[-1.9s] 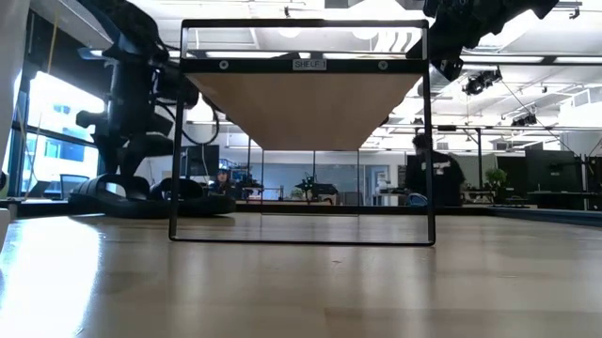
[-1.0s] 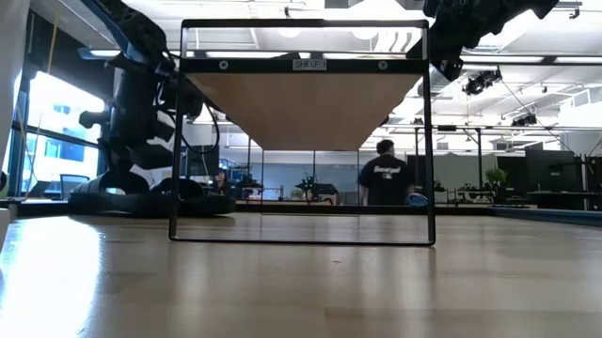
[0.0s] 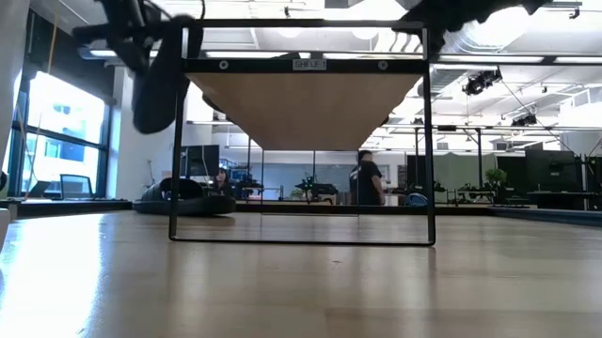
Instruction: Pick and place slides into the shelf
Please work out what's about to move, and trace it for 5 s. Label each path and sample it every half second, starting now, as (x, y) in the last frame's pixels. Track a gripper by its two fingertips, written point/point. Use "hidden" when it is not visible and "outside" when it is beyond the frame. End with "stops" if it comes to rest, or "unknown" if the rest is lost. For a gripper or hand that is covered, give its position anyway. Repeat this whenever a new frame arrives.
black slide sandal: (165, 75) (191, 57) (200, 52) (202, 53) (206, 52) (210, 53) (212, 52) (215, 49) (223, 43) (223, 38) (298, 27)
robot's left gripper: (145, 81)/(146, 81) (177, 65)/(177, 65) (183, 69)/(183, 69) (187, 66)/(187, 66) (196, 64)/(196, 64) (197, 66)/(197, 65) (197, 65)/(197, 65) (201, 64)/(201, 64) (214, 56)/(214, 56) (212, 49)/(214, 47) (207, 15)/outside
robot's right gripper: (391, 27)/(391, 27) outside outside outside outside outside outside outside (238, 9)/(233, 4) (240, 12)/(238, 10) outside

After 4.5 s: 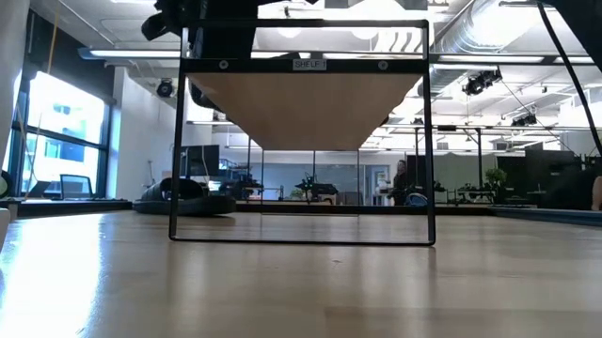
black slide sandal: (223, 38) (298, 27) (372, 17) (446, 28) (477, 117) (482, 164) (490, 180) (499, 194) (508, 208) stops
robot's left gripper: (212, 49)/(214, 47) (207, 15)/outside outside outside (209, 9)/outside (214, 14)/(220, 1) (214, 13)/(220, 1) (214, 13)/(220, 1) (215, 11)/outside (216, 8)/outside (217, 6)/outside
robot's right gripper: (240, 12)/(238, 10) outside outside outside (464, 83)/(464, 81) (472, 135)/(470, 132) (500, 169)/(496, 168) (504, 160)/(497, 165) (559, 78)/(561, 79) (563, 151)/(563, 151) (566, 183)/(566, 183)

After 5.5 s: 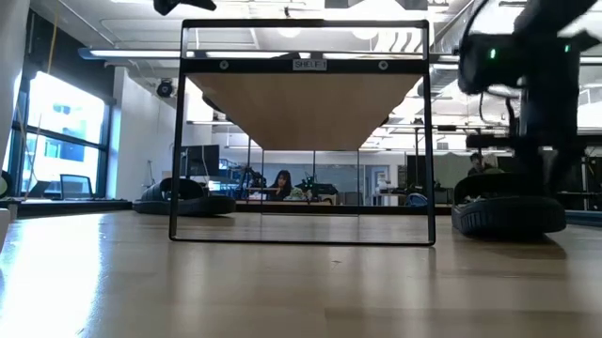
black slide sandal: (508, 208) (494, 208) (480, 208) (467, 208) (470, 209) (471, 209) (471, 209) (471, 209) (471, 209) (435, 207) (385, 207)
robot's right gripper: (544, 209)/(544, 209) (514, 228)/(514, 228) (447, 213)/(447, 213) (410, 208)/(410, 208) (409, 211)/(409, 211) (422, 205)/(422, 205) (474, 177)/(474, 177) (592, 171)/(592, 171) outside (553, 217)/(553, 217) (491, 206)/(491, 206)

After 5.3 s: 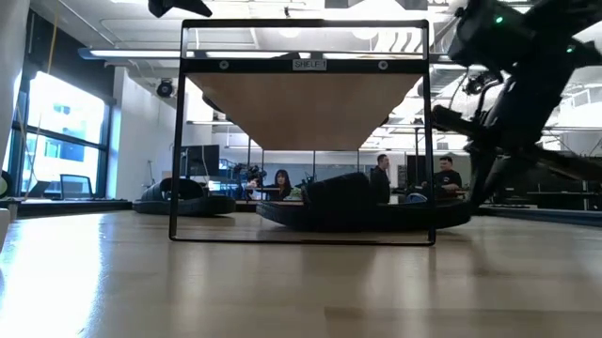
black slide sandal: (363, 207) (325, 206) stops
robot's left gripper: (211, 15)/(215, 2) (209, 18)/(214, 6) (187, 43)/(195, 37) (163, 78)/(174, 71) (158, 126)/(169, 119) (157, 136)/(169, 129) (149, 160)/(160, 158) (151, 174)/(162, 176) (166, 178)/(175, 178) (169, 176)/(178, 177) (179, 175)/(188, 177)
robot's right gripper: (470, 207)/(470, 207) (431, 218)/(431, 218) (432, 216)/(432, 216) (438, 186)/(438, 186) (454, 160)/(454, 160) stops

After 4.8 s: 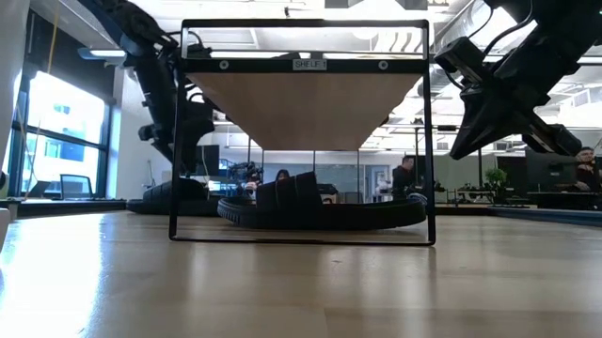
black slide sandal: (181, 200) (181, 200) (181, 199) (181, 175) (180, 140) (183, 93) (195, 58) (208, 39) (220, 38) (236, 31) (251, 26)
robot's left gripper: (184, 172)/(193, 173) (174, 186)/(183, 190) (167, 183)/(168, 185) (164, 176)/(165, 177) (162, 126)/(162, 126) (162, 89)/(162, 89) (176, 51)/(176, 51) (192, 34)/(192, 34) (206, 44)/(206, 44) (221, 45)/(221, 45) (230, 37)/(230, 37)
robot's right gripper: (453, 158)/(453, 158) (453, 158)/(453, 158) (452, 157)/(452, 157) (452, 157)/(452, 157) (446, 153)/(446, 153) (422, 68)/(422, 68) outside outside outside outside outside

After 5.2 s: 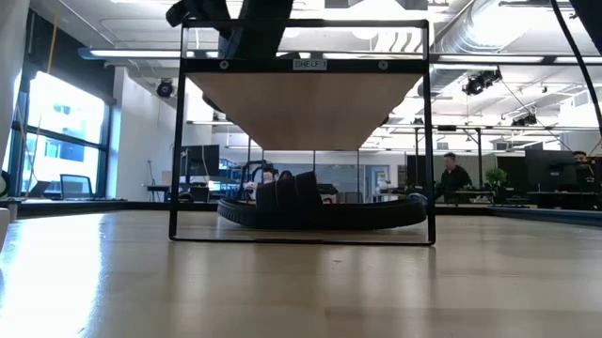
black slide sandal: (256, 25) (273, 21) (331, 13) (389, 5) (454, 49) (503, 109) (495, 159) (503, 164) (512, 170) (519, 171) (523, 166)
robot's left gripper: (232, 37)/(232, 37) (233, 33)/(235, 30) (219, 12)/(225, 3) (213, 1)/outside (213, 1)/outside (213, 1)/outside (214, 2)/outside (213, 9)/(217, 1) stops
robot's right gripper: (264, 11)/(261, 3) (277, 17)/(276, 15) outside outside outside (504, 71)/(505, 70) (496, 143)/(496, 142) (515, 162)/(515, 162) (518, 162)/(519, 164) (518, 158)/(518, 164) (530, 149)/(532, 160)

